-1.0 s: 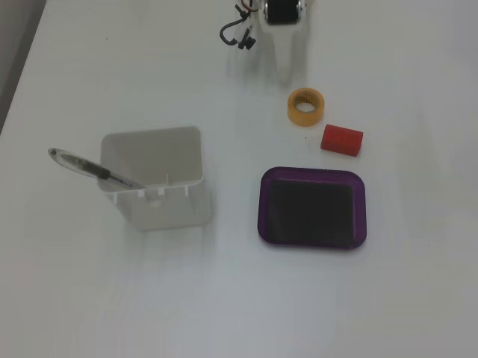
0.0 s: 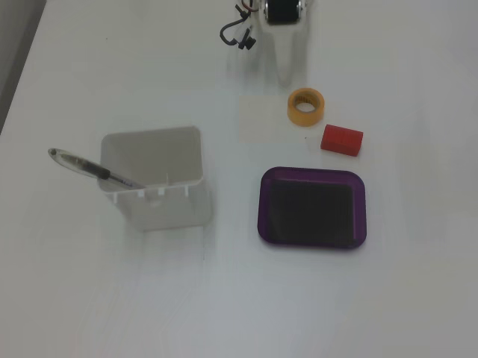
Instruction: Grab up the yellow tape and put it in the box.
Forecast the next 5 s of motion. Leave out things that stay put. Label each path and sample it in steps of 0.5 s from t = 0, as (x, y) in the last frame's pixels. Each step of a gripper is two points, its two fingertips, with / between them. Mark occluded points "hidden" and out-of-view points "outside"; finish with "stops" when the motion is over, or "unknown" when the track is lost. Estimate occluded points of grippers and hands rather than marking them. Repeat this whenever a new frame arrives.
yellow tape roll: (305, 107) (305, 107) (305, 107) (305, 107) (305, 107) (305, 107) (305, 105) (308, 102) (319, 125) (303, 178) (291, 206)
gripper: (284, 72)/(284, 72) (283, 64)/(284, 64) (280, 62)/(285, 69) (280, 73)/(286, 84) (298, 75)/(306, 85) (296, 83)/(304, 92) (293, 85)/(301, 95) (305, 90)/(305, 90) (319, 126)/(319, 126) (297, 175)/(297, 176) (292, 189)/(293, 191)

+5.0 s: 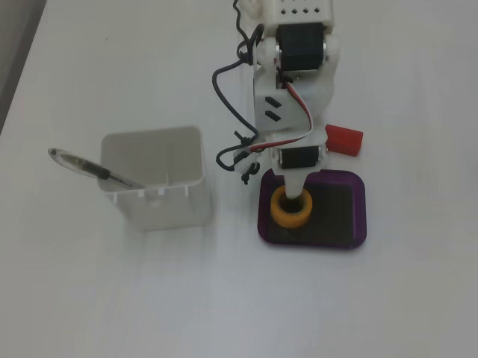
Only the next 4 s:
gripper: (292, 189)/(293, 191) (300, 148)/(304, 160) outside (286, 23)/(288, 27) (276, 60)/(278, 62) (272, 74)/(270, 79) (272, 73)/(272, 74) stops

